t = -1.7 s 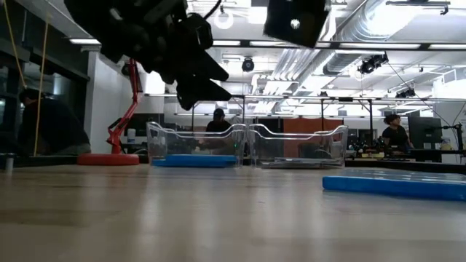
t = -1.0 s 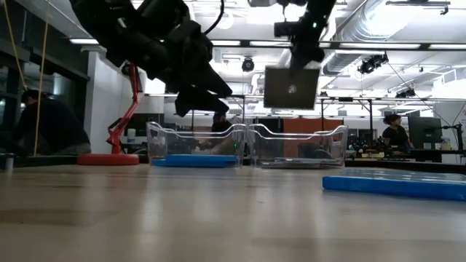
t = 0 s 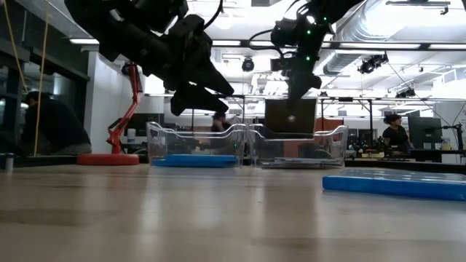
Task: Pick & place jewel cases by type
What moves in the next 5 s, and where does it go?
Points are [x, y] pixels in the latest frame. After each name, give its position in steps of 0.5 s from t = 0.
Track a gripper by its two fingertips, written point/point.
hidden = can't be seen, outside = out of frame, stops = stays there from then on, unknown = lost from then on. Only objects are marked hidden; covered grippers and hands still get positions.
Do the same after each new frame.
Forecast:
black CD jewel case: [290, 119] [287, 119] [288, 127] [290, 136] [291, 138] [292, 139] [295, 147] [298, 156] stops
robot's left gripper: [229, 100]/[235, 84] [229, 101]/[235, 84] [229, 101]/[235, 84] [229, 101]/[234, 84] [225, 106]/[231, 89] [224, 107]/[230, 90] [224, 106]/[229, 89] [224, 105]/[230, 89] [224, 105]/[229, 89] [224, 104]/[227, 87] [224, 99]/[222, 82]
robot's right gripper: [289, 108]/[289, 107] [286, 107]/[286, 107] [286, 108]/[286, 108] [291, 127]/[291, 127] [292, 128]/[292, 127] [292, 128]/[291, 127] [294, 128]/[292, 129] [299, 126]/[298, 130] [301, 109]/[302, 114] [306, 69]/[310, 80] [333, 28]/[338, 46]

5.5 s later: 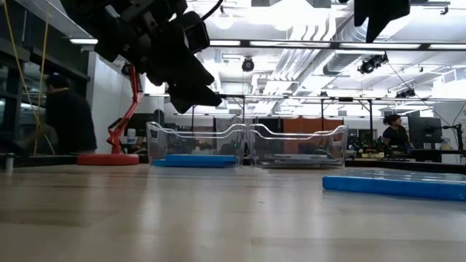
translucent blue disc case: [409, 184] [409, 184] [409, 184] [409, 184] [409, 184] [409, 184] [409, 184] [409, 184] [409, 184] [400, 185] [391, 186]
robot's left gripper: [221, 92]/[214, 70] [222, 107]/[213, 80] [251, 100]/[255, 65] [288, 96]/[307, 54] [296, 148]/[329, 118] [301, 149]/[337, 111] [348, 156]/[390, 112] [369, 172]/[418, 129] [357, 175]/[400, 139] [344, 184]/[387, 154] [337, 188]/[377, 161]
robot's right gripper: [356, 28]/[367, 41] [372, 44]/[380, 52] [442, 87]/[445, 86] outside outside [441, 150]/[455, 160] [418, 146]/[432, 157] [421, 151]/[436, 161] [422, 165]/[438, 175] [430, 174]/[446, 185] [438, 167]/[457, 183]

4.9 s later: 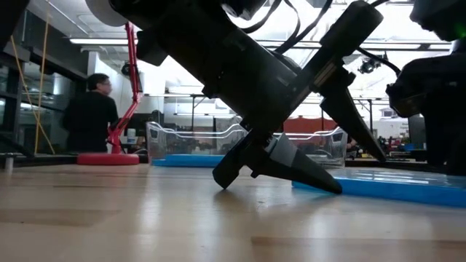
translucent blue disc case: [391, 186] [393, 186] [394, 185] [396, 176] [398, 167] [399, 150] [403, 146] [402, 150] [397, 142] [364, 93] [302, 16]
robot's left gripper: [337, 188]/[377, 161] [336, 188]/[376, 162] [335, 189]/[375, 164] [336, 190]/[376, 166] [329, 196]/[369, 174] [329, 195]/[370, 173] [333, 192]/[374, 170] [333, 192]/[373, 171] [284, 168]/[314, 155] [181, 40]/[194, 31] outside
robot's right gripper: [437, 167]/[455, 183] [460, 164]/outside outside outside outside [465, 32]/outside [435, 72]/[445, 111] [423, 105]/[431, 127] [417, 107]/[418, 110] [386, 77]/[386, 80] [321, 2]/[321, 5]

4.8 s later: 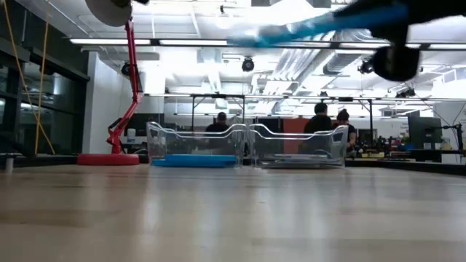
translucent blue disc case: [322, 27] [273, 1] hidden hidden hidden hidden [195, 58] [194, 108] [201, 113] [202, 117] [204, 122]
robot's right gripper: [337, 20]/[337, 23] outside outside outside outside outside [208, 43]/[208, 44] [207, 93]/[208, 94] [212, 101]/[213, 103] [212, 103]/[213, 104] [214, 108]/[216, 109]

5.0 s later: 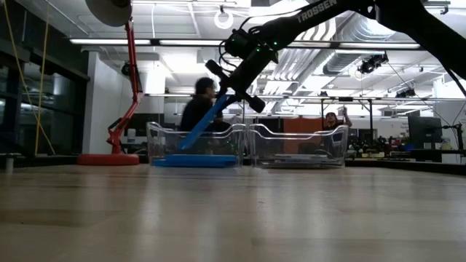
translucent blue disc case: [204, 122] [195, 130] [192, 130] [192, 131] [193, 132] [196, 144] [199, 156] stops
robot's left gripper: outside outside outside outside outside outside outside outside outside [91, 6]/outside outside
robot's right gripper: [214, 108]/[216, 109] [209, 114]/[210, 115] [205, 112]/[209, 116] [198, 104]/[209, 116] [200, 103]/[212, 118] [216, 116]/[230, 128] [223, 103]/[236, 116] [239, 72]/[251, 84] [269, 5]/[278, 20] outside outside

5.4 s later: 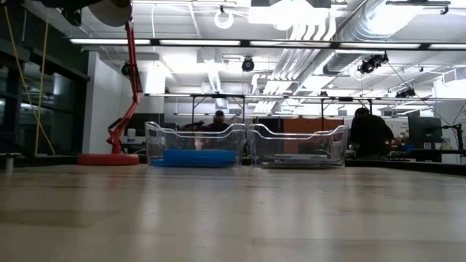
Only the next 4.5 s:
robot's left gripper: outside outside outside [125, 13]/[125, 13] [122, 33]/[122, 33] [120, 43]/[120, 43] [118, 33]/[118, 33] [120, 53]/[120, 53] [123, 63]/[123, 63] [123, 65]/[123, 65]
robot's right gripper: outside outside [393, 5]/[393, 5] [369, 26]/[369, 26] [370, 23]/[370, 23] [363, 36]/[363, 36] [363, 39]/[363, 39] [360, 63]/[360, 63] [357, 78]/[357, 78] [355, 81]/[355, 81]

